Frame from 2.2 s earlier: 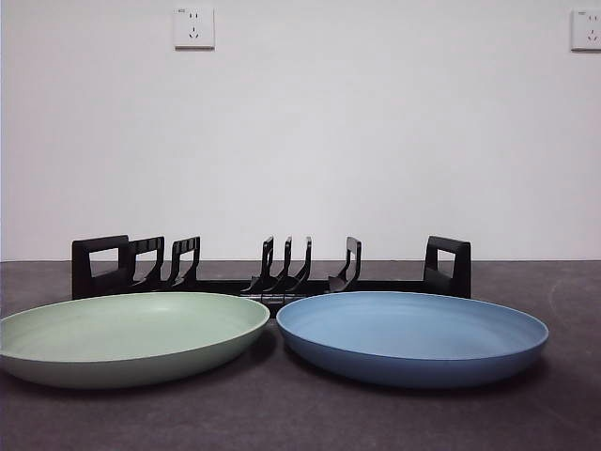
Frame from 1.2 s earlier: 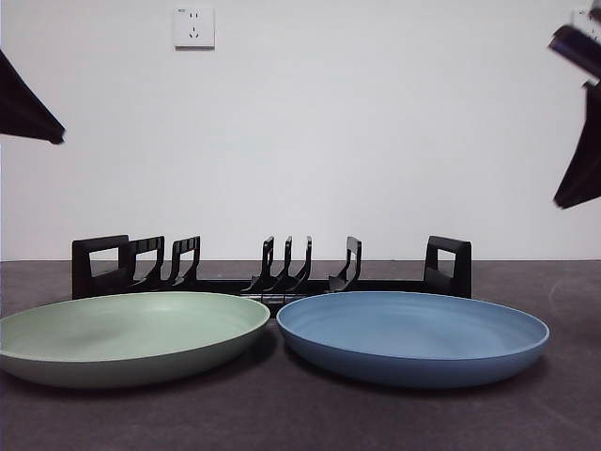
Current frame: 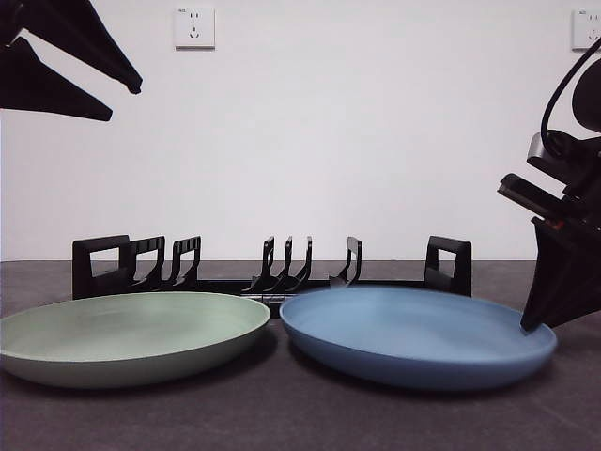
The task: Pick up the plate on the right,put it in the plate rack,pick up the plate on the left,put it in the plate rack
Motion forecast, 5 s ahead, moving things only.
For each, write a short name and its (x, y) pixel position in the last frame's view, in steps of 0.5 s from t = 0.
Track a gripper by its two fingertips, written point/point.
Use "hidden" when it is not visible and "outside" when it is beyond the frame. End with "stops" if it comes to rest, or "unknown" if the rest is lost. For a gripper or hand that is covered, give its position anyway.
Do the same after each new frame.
blue plate: (418, 337) (425, 247) (396, 193) (405, 205) (387, 194) (273, 173) (185, 112) (171, 167) (171, 200) (172, 211) (172, 211)
left gripper: (139, 88)/(110, 116) (196, 37)/(173, 60) (288, 87)/(276, 121) (323, 181)/(318, 216) (336, 207)/(330, 221) (305, 156)/(297, 168) (196, 49)/(193, 55) (180, 101)/(177, 107) (180, 129)/(172, 143) outside outside
right gripper: (525, 327)/(533, 332) (526, 256)/(534, 261) (500, 193)/(507, 198) (505, 195)/(513, 201) (484, 152)/(498, 163) (483, 52)/(518, 68) (494, 51)/(532, 64) (491, 62)/(528, 75) (475, 59)/(511, 75) (388, 119)/(423, 143) (276, 231)/(312, 258)

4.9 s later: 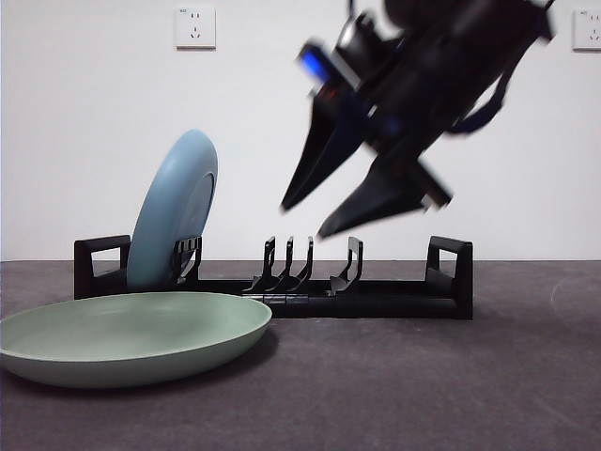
pale green plate: (132, 338) (132, 338) (137, 312) (200, 221) (261, 200) (251, 189) (290, 187) (372, 144) (346, 74) (341, 121) (334, 175)
left gripper: outside outside outside outside (230, 126)/(220, 173) (255, 186)/(253, 244) (304, 197)/(297, 210) (395, 125)/(387, 135) (359, 7)/(353, 10) (354, 57)/(348, 62) (352, 116)/(346, 120)
right gripper: (284, 208)/(319, 236) (248, 321)/(286, 344) (271, 312)/(279, 317) (327, 214)/(335, 218) (372, 195)/(379, 198) (367, 192)/(374, 196) (391, 132)/(404, 142) (428, 10)/(459, 38) outside outside outside

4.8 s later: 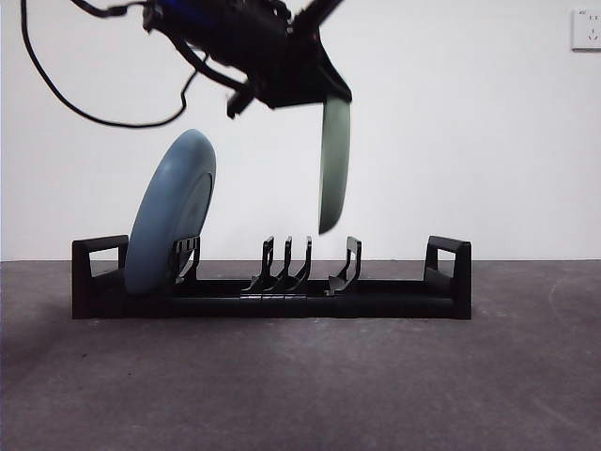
pale green plate: (335, 157) (332, 205) (343, 217) stops
left gripper: (350, 97)/(345, 101) (354, 148)/(348, 151) (368, 163)/(339, 176) (318, 31)/(290, 44) outside outside outside outside outside outside outside

